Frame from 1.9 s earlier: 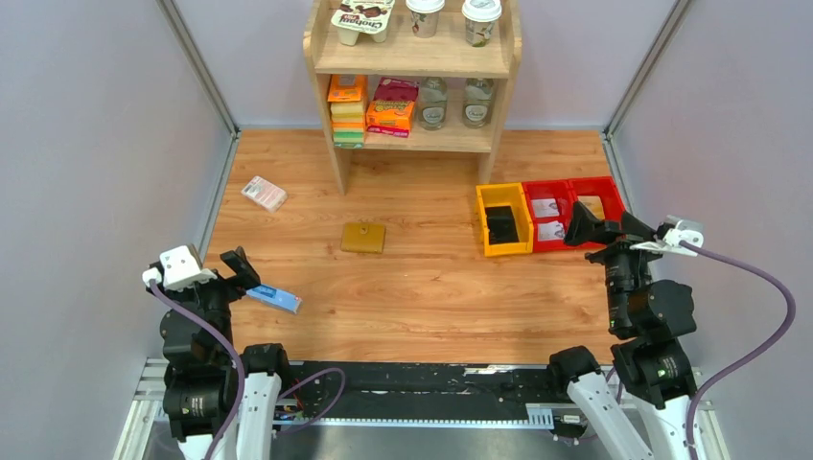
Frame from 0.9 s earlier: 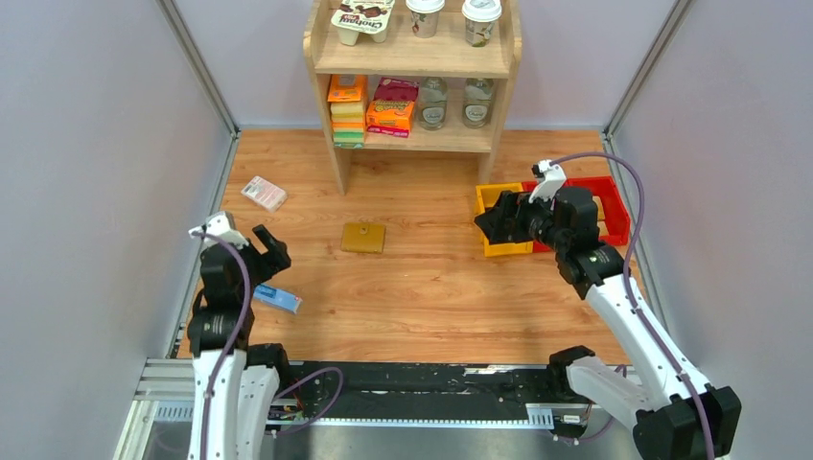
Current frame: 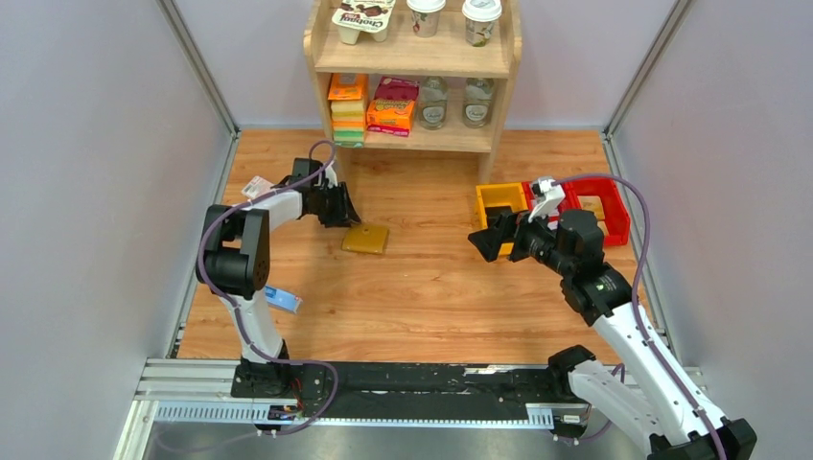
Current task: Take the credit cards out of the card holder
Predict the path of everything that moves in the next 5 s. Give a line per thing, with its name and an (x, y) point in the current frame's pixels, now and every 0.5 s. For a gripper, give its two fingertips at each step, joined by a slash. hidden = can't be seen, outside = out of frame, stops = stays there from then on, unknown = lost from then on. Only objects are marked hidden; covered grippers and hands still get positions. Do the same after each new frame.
mustard-yellow card holder: (366, 238) (380, 268) (377, 274) (376, 277) (377, 277) (379, 278) (382, 277) (385, 275) (388, 273) (379, 273) (385, 286)
robot's left gripper: (352, 224)/(362, 221) (392, 248)/(399, 249) (353, 232)/(379, 234) (296, 273)/(326, 260) (294, 284)/(326, 269) (312, 286)/(342, 273) (341, 284)/(358, 277) (355, 287)/(371, 280) (359, 279)/(375, 273) (326, 257)/(354, 246) (334, 271)/(358, 261)
robot's right gripper: (470, 236)/(499, 228) (461, 244)/(489, 234) (423, 276)/(449, 260) (378, 281)/(399, 262) (374, 271)/(383, 263) (378, 272)/(386, 265) (385, 268)/(387, 267) (390, 271)/(391, 270) (404, 273)/(405, 273) (385, 259)/(385, 259) (397, 271)/(397, 271)

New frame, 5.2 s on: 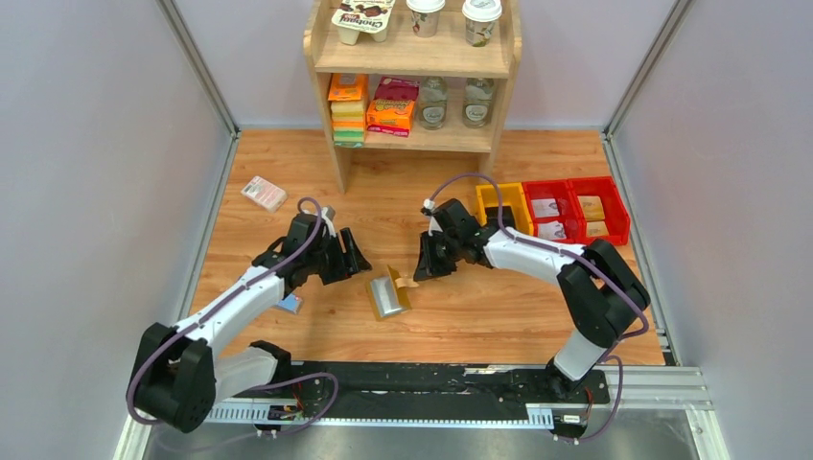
mustard-yellow card holder: (389, 294) (407, 288) (419, 286) (423, 286) (423, 286) (423, 286) (424, 287) (428, 287) (430, 287) (430, 286) (423, 286)
robot's left gripper: (352, 275)/(372, 267) (375, 277)/(392, 272) (383, 276)/(401, 271) (396, 273)/(414, 268) (403, 271)/(421, 267) (413, 271)/(431, 268) (430, 270)/(447, 267) (437, 274)/(454, 272) (439, 275)/(457, 274) (443, 277)/(462, 277) (445, 277)/(459, 278)
robot's right gripper: (416, 277)/(416, 277) (446, 281)/(447, 281) (463, 281)/(463, 281) (465, 283)/(465, 283) (465, 283)/(465, 283) (464, 283)/(464, 283) (463, 274)/(475, 273) (459, 270)/(473, 268) (459, 269)/(472, 267) (469, 269)/(480, 268) (468, 285)/(471, 285)

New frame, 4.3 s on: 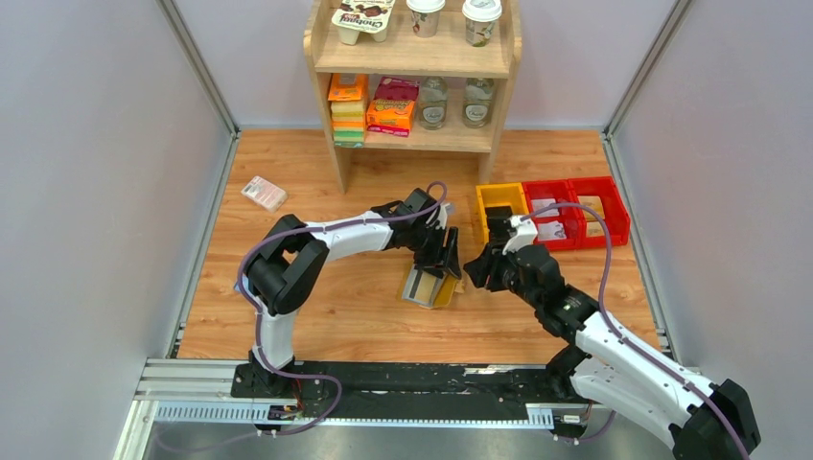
mustard-yellow card holder: (432, 286) (425, 286) (419, 286) (416, 286) (419, 287) (418, 287) (413, 286) stops
gold credit card: (423, 286) hidden hidden hidden hidden hidden hidden (398, 286) stops
robot's left gripper: (444, 276)/(463, 276) (443, 279)/(461, 279) (447, 278)/(447, 278) (432, 283)/(432, 283) (431, 284)/(432, 284) (409, 264)/(420, 264) (389, 269)/(407, 267) (396, 272)/(412, 270) (424, 273)/(428, 272) (426, 280)/(430, 280) (426, 278)/(436, 276)
robot's right gripper: (466, 266)/(479, 265) (471, 278)/(477, 277) (463, 289)/(465, 289) (456, 282)/(458, 282) (442, 271)/(445, 270) (441, 294)/(443, 294) (436, 292)/(437, 292) (436, 292)/(437, 292) (434, 290)/(435, 290) (436, 280)/(438, 279) (425, 290)/(427, 289)

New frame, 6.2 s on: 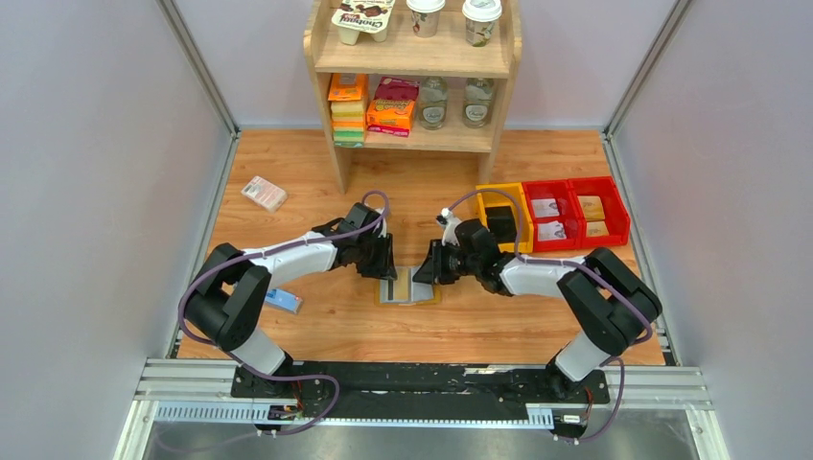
robot's left gripper: (388, 277)/(398, 277) (386, 278)/(394, 278) (379, 283)/(390, 283) (384, 286)/(390, 285) (385, 286)/(388, 286) (385, 286)/(387, 286) (385, 287)/(386, 286) (381, 288)/(382, 288) (382, 288)/(383, 288) (382, 286)/(386, 286) (391, 281)/(393, 281)
robot's right gripper: (414, 278)/(416, 278) (410, 281)/(416, 281) (407, 278)/(413, 279) (404, 278)/(410, 279) (405, 279)/(407, 279) (402, 278)/(403, 278) (399, 277)/(400, 277) (399, 277)/(400, 277) (408, 278)/(408, 278) stops

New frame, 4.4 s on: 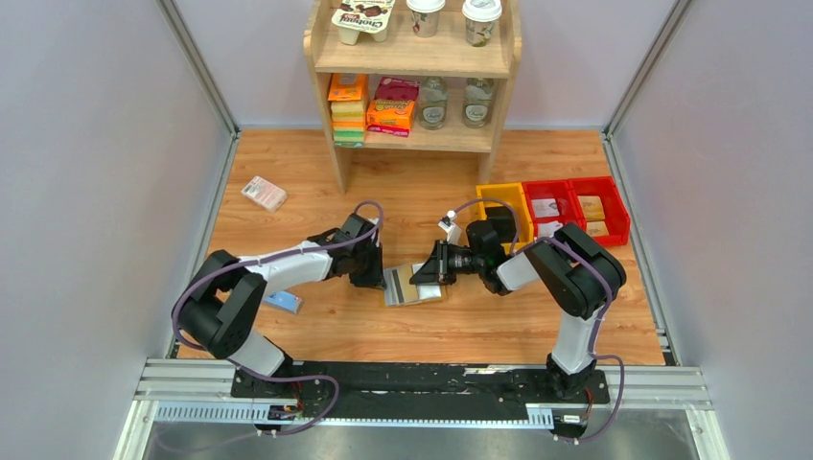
gold credit card: (405, 285) (405, 285) (404, 283) (402, 282) (401, 282) (403, 281) (407, 280) (410, 280) (419, 280) stops
robot's left gripper: (382, 286)/(386, 286) (391, 278)/(394, 278) (391, 283)/(391, 283) (390, 281)/(390, 281) (389, 280)/(389, 280) (390, 278)/(390, 278) (392, 277)/(392, 277) (393, 277)/(393, 277) (394, 276)/(394, 276) (393, 277)/(396, 277) (408, 279)/(410, 279)
robot's right gripper: (410, 280)/(410, 280) (411, 280)/(411, 280) (407, 279)/(408, 279) (399, 275)/(402, 275) (397, 276)/(400, 277) (405, 279)/(406, 279) (413, 280)/(414, 280) (417, 280)/(417, 280) (427, 280)/(427, 280) stops

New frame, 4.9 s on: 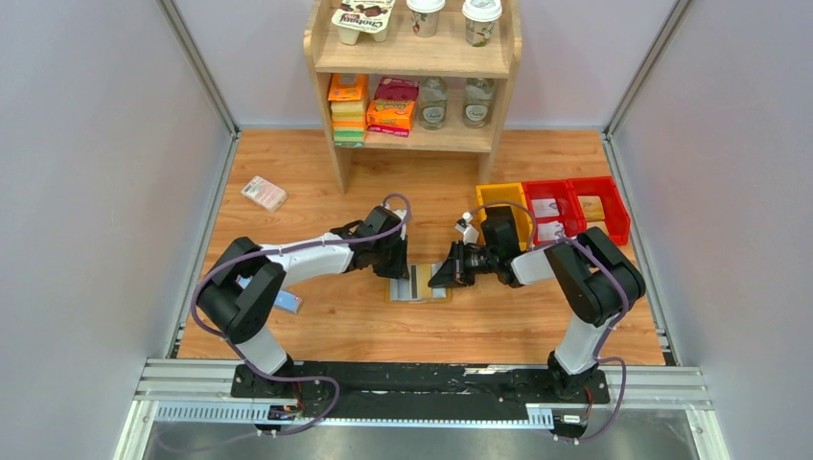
gold credit card: (422, 281) (422, 281) (427, 281) (443, 275) (440, 259) hidden hidden (413, 234) (415, 219) (423, 208) (426, 206)
robot's left gripper: (408, 277)/(410, 277) (411, 279)/(412, 279) (410, 279)/(411, 279) (402, 276)/(409, 277) (376, 228)/(398, 223) (392, 228)/(409, 218) (408, 226)/(416, 218) (414, 218)/(414, 218) (410, 202)/(410, 202) (415, 194)/(415, 194) (416, 193)/(416, 193)
robot's right gripper: (429, 282)/(429, 282) (426, 279)/(427, 279) (428, 276)/(428, 276) (449, 276)/(449, 276) (439, 258)/(439, 258) (426, 246)/(426, 246) (417, 243)/(417, 243) (413, 253)/(435, 234) (437, 226)/(469, 223) (423, 219)/(436, 224) (429, 206)/(432, 209)

